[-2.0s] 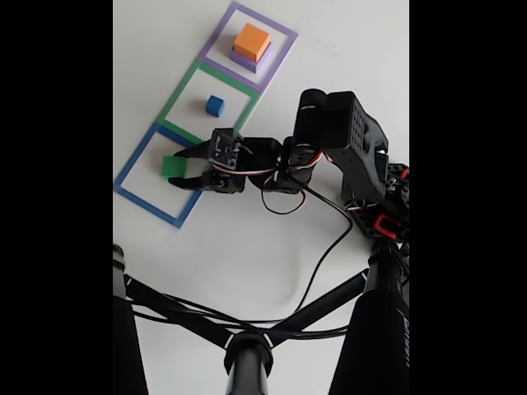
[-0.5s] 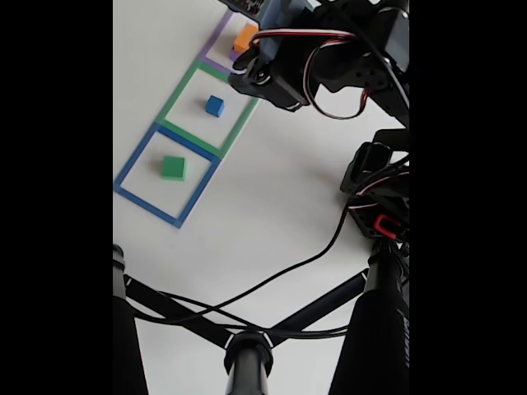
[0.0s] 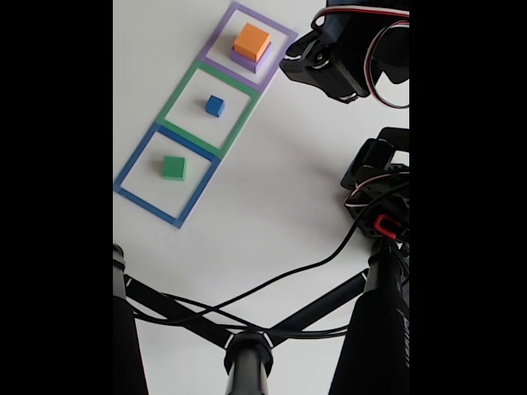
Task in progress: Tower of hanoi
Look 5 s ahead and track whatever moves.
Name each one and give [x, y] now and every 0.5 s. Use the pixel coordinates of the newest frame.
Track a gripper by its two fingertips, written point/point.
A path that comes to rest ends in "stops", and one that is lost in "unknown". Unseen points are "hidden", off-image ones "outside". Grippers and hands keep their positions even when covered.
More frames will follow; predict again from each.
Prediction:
small blue cube: [215, 106] [215, 106] [215, 106] [215, 106] [215, 106] [215, 106] [216, 104] [212, 92] [217, 68] [240, 71] [242, 101]
black robot gripper: [286, 53]/[280, 64] [262, 58]/[236, 91] [252, 68]/[227, 101] [242, 78]/[218, 112] [227, 85]/[205, 120] [222, 91]/[201, 124] [219, 94]/[207, 113] [215, 84]/[204, 100] [220, 60]/[208, 77] [242, 60]/[231, 84] [241, 88]/[233, 117]

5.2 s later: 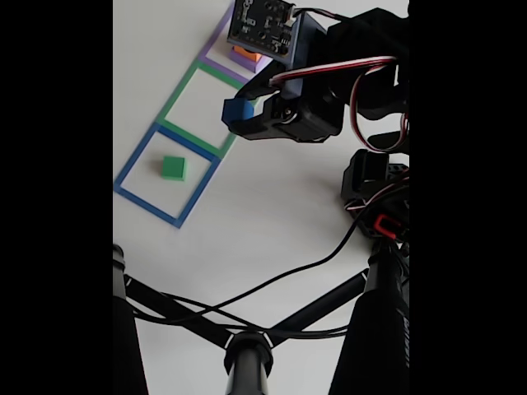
small blue cube: [238, 111] [210, 131] [183, 151] [174, 157] [171, 160] stops
black robot gripper: [236, 98]/[229, 127] [209, 120]/[203, 144] [182, 141]/[177, 162] [173, 148]/[169, 167] [170, 150]/[166, 169] [171, 151]/[167, 170] [172, 152]/[167, 176] [164, 138]/[157, 172] [193, 91]/[188, 112] [255, 31]/[249, 37] [308, 0]/[299, 1]

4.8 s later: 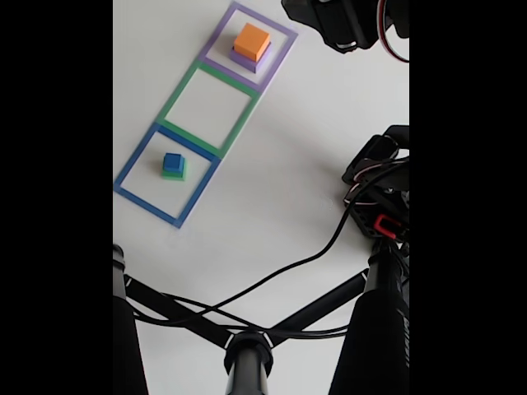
black robot gripper: [290, 0]/[282, 2] [328, 0]/[317, 0] [323, 0]/[281, 20] [313, 9]/[260, 39] [303, 22]/[251, 54] [289, 30]/[242, 65] [279, 28]/[233, 64] [272, 28]/[227, 65] [267, 30]/[226, 64] [264, 30]/[230, 56] [261, 30]/[234, 48]

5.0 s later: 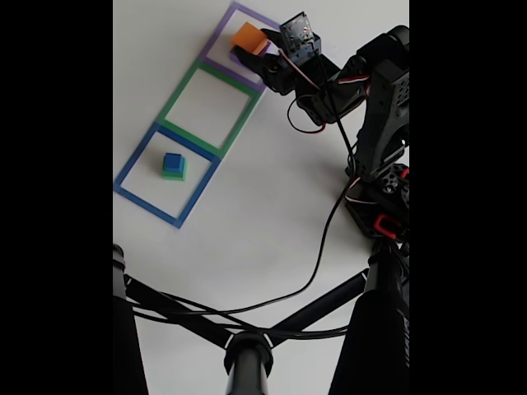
orange cube: [249, 39] [248, 35] [254, 31] [261, 27] [268, 23] [238, 57] [220, 84] [214, 95] [215, 101] [213, 103] [214, 105]
black robot gripper: [261, 30]/[235, 48] [262, 28]/[235, 45] [269, 21]/[240, 44] [279, 12]/[247, 43] [288, 4]/[254, 42] [255, 38]/[228, 74] [231, 69]/[210, 98] [223, 81]/[204, 108] [224, 89]/[205, 115] stops

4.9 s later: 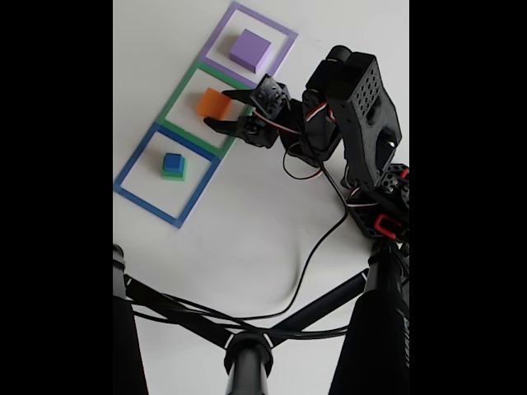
black robot gripper: [222, 92]/[204, 120] [221, 78]/[200, 111] [215, 67]/[204, 85] [237, 83]/[233, 99] [221, 97]/[214, 127] [206, 111]/[195, 155] [193, 123]/[181, 173] [190, 132]/[180, 179] [177, 136]/[168, 184] [173, 146]/[165, 191] [171, 149]/[165, 186]

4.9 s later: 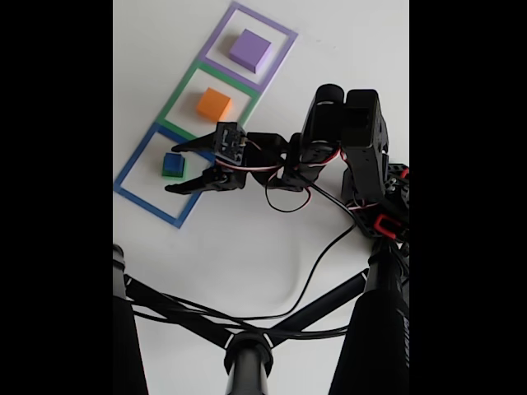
small blue cube: [174, 163] [174, 163] [171, 160] [164, 149] [178, 93] [238, 25] [271, 6] [273, 14] [274, 23] [263, 31] [254, 34]
black robot gripper: [171, 149]/[165, 188] [170, 151]/[166, 174] [166, 149]/[162, 170] [161, 139]/[156, 160] [177, 81]/[166, 105] [239, 20]/[222, 37] [273, 4]/[255, 16] [277, 10]/[258, 22] [281, 16]/[261, 28] [269, 24]/[251, 35] [259, 26]/[242, 36]

